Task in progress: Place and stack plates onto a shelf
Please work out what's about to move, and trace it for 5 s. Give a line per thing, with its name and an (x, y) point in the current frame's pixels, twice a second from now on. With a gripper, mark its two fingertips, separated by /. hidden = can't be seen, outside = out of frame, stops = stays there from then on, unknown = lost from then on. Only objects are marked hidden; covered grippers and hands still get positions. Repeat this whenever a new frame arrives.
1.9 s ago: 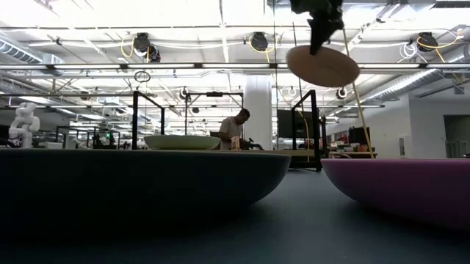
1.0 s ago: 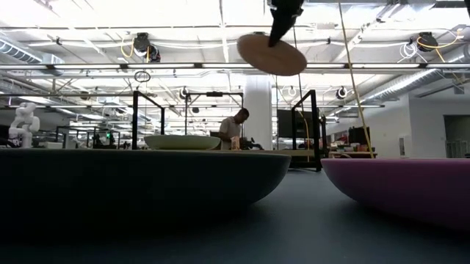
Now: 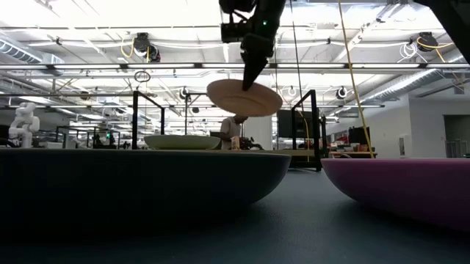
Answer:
orange plate: (245, 98) (259, 118) (268, 135) (269, 140) (265, 142) stops
robot's left gripper: outside outside outside outside outside outside outside outside (171, 43)/(171, 43) (181, 108)/(181, 108) (207, 128)/(207, 128)
robot's right gripper: (247, 92)/(247, 92) (259, 114)/(259, 114) (269, 133)/(269, 133) (271, 142)/(271, 142) (264, 143)/(264, 143) (264, 143)/(265, 143) (265, 145)/(266, 143) (262, 117)/(265, 116) (280, 68)/(285, 69) (312, 52)/(318, 56) (303, 46)/(309, 51)

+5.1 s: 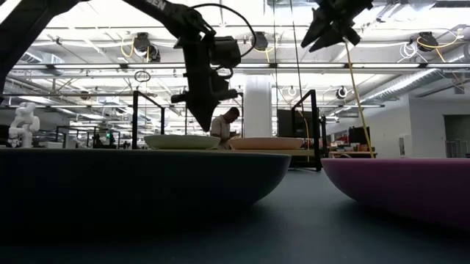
robot's left gripper: (208, 131)/(209, 131) (213, 139)/(214, 139) (220, 138)/(220, 138) (216, 107)/(216, 107) (197, 48)/(198, 48) (154, 37)/(154, 36) (102, 84)/(102, 84) (58, 138)/(63, 138) (47, 161)/(50, 165) (59, 163)/(58, 168) (66, 168)/(65, 171)
robot's right gripper: (302, 46)/(308, 51) (302, 47)/(309, 51) (302, 47)/(309, 51) (302, 46)/(308, 52) (301, 34)/(306, 42) (301, 31)/(307, 40) (299, 28)/(304, 38) (295, 32)/(300, 43) (290, 29)/(295, 40) stops

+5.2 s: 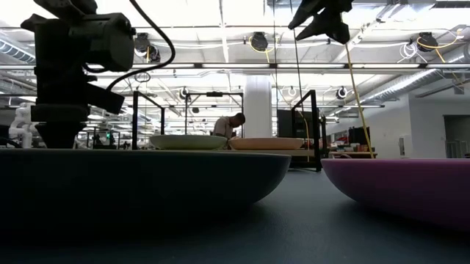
purple plate with tape label: hidden hidden (65, 123) (96, 81) (129, 54) (153, 43) (160, 37) (171, 37) (194, 49) (203, 66) (202, 95)
robot's left gripper: (65, 169)/(65, 170) (56, 159)/(55, 159) (67, 112)/(67, 112) (100, 53)/(100, 53) (132, 18)/(132, 17) (158, 2)/(158, 1) outside (170, 3)/(170, 2) (192, 28)/(192, 28) (197, 49)/(197, 49) (202, 87)/(202, 87)
robot's right gripper: (290, 29)/(295, 40) (293, 33)/(298, 43) (315, 50)/(322, 58) (347, 49)/(354, 58) (404, 69)/(410, 73) (432, 105)/(439, 110) (446, 110)/(450, 115) (434, 112)/(435, 115) (437, 110)/(442, 114) (440, 108)/(445, 113) (439, 107)/(440, 113)

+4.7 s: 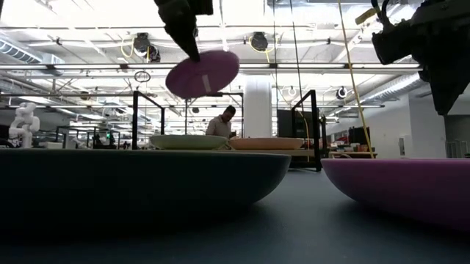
purple plate with tape label: (203, 74) (202, 109) (195, 120) (190, 129) (189, 134) stops
robot's left gripper: (199, 62)/(199, 62) (202, 101)/(202, 101) (196, 113)/(196, 113) (194, 126)/(194, 126) (195, 126)/(196, 126) (195, 126)/(197, 126) (197, 98)/(199, 97) (197, 65)/(199, 62) (199, 48)/(201, 44) (206, 43)/(208, 39) (207, 43)/(209, 39)
robot's right gripper: (440, 108)/(442, 113) (439, 107)/(441, 113) (439, 107)/(440, 113) (434, 108)/(436, 113) (432, 108)/(436, 113) (432, 108)/(436, 113) (427, 110)/(427, 114) (412, 127)/(395, 129) (416, 143)/(400, 143) (427, 165)/(411, 164) (423, 166)/(417, 166)

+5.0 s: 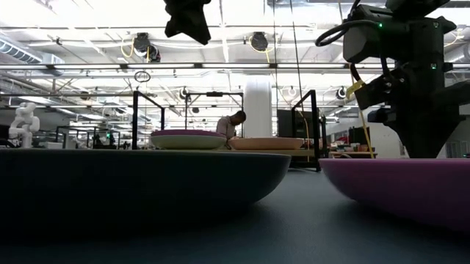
light grey plate: hidden (436, 166) (422, 151) (354, 106) (283, 56) (253, 43) (243, 66) (248, 87) (255, 94) (256, 112) (260, 121)
purple plate: (431, 191) (420, 199) stops
robot's left gripper: (207, 43)/(209, 39) (207, 43)/(210, 38) (212, 39)/(215, 35) (214, 33)/(217, 28) (217, 30)/(219, 24) (201, 10)/(204, 5) stops
robot's right gripper: (423, 166)/(417, 166) (420, 155)/(419, 155) (406, 133)/(406, 133) (375, 113)/(375, 113) (313, 74)/(313, 74) (290, 56)/(290, 56) (275, 67)/(275, 67) (277, 92)/(277, 92) (280, 78)/(280, 78) (273, 100)/(273, 100) (275, 109)/(275, 109)

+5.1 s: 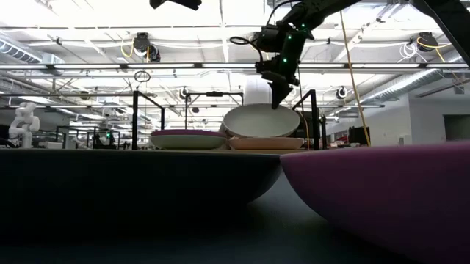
light grey plate: (261, 122) (269, 139) stops
robot's left gripper: (198, 8)/(200, 4) (198, 8)/(200, 4) (194, 32)/(196, 28) (178, 62)/(181, 58) (151, 73)/(157, 68) (142, 78)/(164, 68) (135, 90)/(160, 83) (99, 81)/(112, 66) (57, 67)/(1, 50) (25, 144)/outside (40, 171)/outside
robot's right gripper: (275, 110)/(275, 110) (274, 109)/(276, 109) (275, 91)/(277, 92) (281, 61)/(283, 62) (295, 54)/(297, 57) (299, 45)/(302, 48) (305, 31)/(306, 35) (310, 16)/(310, 21) (310, 16)/(310, 21) (310, 15)/(310, 20) (310, 12)/(311, 17)

